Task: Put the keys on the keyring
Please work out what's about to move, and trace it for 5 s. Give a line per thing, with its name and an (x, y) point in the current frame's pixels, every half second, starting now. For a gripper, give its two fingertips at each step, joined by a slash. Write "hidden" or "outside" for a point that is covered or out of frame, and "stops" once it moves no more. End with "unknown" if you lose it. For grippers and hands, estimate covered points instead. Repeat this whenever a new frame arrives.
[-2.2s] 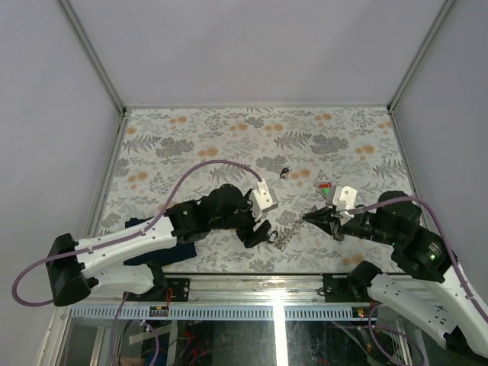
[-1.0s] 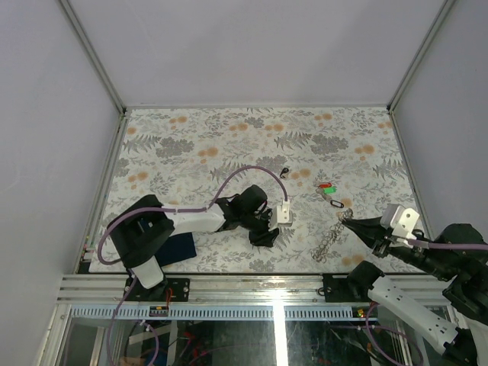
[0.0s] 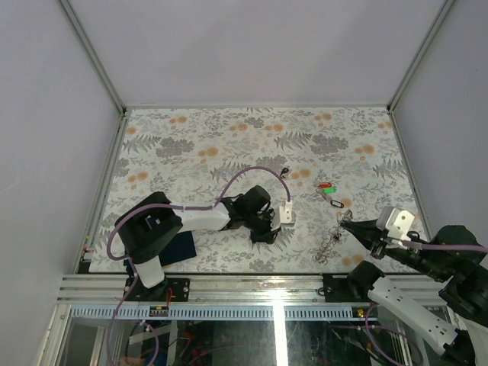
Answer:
large metal keyring with clips: (332, 237) (329, 235) (314, 227) (287, 217) (261, 214) (255, 219) (255, 219) (251, 217) (251, 214) (247, 203) (250, 211)
key with black tag: hidden (274, 230) (271, 210) (258, 194) (241, 189) (231, 196) (232, 199) (237, 196) (239, 194) (238, 188) (241, 186)
robot's left gripper: (274, 241)/(274, 241) (277, 228)/(277, 228) (274, 207)/(274, 207) (258, 186)/(258, 187) (242, 183)/(242, 183) (228, 191)/(228, 191) (233, 196)/(233, 196) (239, 192)/(239, 192) (245, 188)/(245, 188) (238, 181)/(238, 181) (243, 181)/(243, 181)
robot's right gripper: (341, 221)/(341, 221) (341, 220)/(341, 220) (323, 211)/(323, 211) (289, 202)/(289, 202) (261, 196)/(261, 196) (253, 200)/(253, 200) (252, 202)/(252, 202) (251, 196)/(251, 196) (249, 194)/(249, 194) (243, 185)/(243, 185) (252, 191)/(252, 191)

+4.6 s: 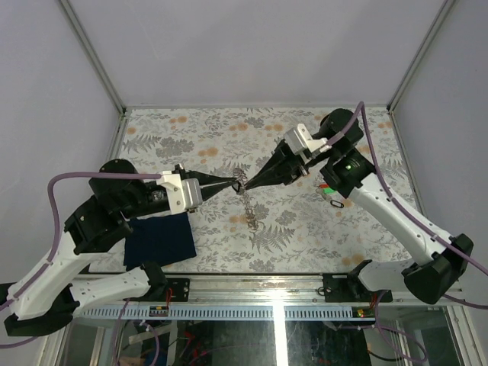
large metal keyring with clips: (246, 201) (251, 214) (254, 214) (252, 207) (253, 210) (253, 205) (249, 197) (253, 188) (253, 189) (254, 192) (257, 194)
key with black tag: (237, 186) (242, 186) (245, 192) (244, 197) (245, 195) (243, 194) (243, 191) (247, 182) (249, 180) (251, 182) (252, 184)
robot's left gripper: (238, 180)/(239, 181) (244, 181)/(244, 182) (246, 189)/(246, 189) (247, 192)/(247, 193) (247, 194)/(247, 194) (246, 191)/(246, 191) (245, 186)/(245, 187) (246, 173)/(247, 175) (240, 167)/(243, 176) (239, 160)/(244, 173) (250, 166)/(254, 180)
robot's right gripper: (245, 186)/(245, 186) (252, 192)/(252, 192) (252, 192)/(252, 192) (252, 191)/(252, 191) (251, 188)/(251, 188) (251, 183)/(251, 183) (249, 175)/(249, 175) (251, 166)/(251, 166) (255, 165)/(255, 165) (256, 171)/(256, 171) (259, 172)/(259, 172)

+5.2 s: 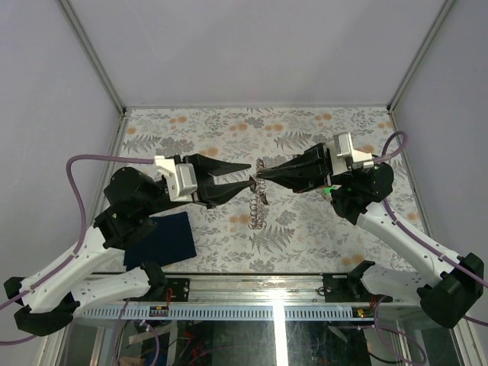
robot's left gripper: (253, 167)/(256, 179) (259, 173)/(259, 176) (260, 176)/(260, 176) (260, 179)/(260, 180) (260, 182)/(260, 182) (252, 173)/(254, 181) (254, 174)/(255, 185) (252, 172)/(254, 185) (256, 176)/(258, 186) (257, 180)/(257, 181) (258, 179)/(258, 179)

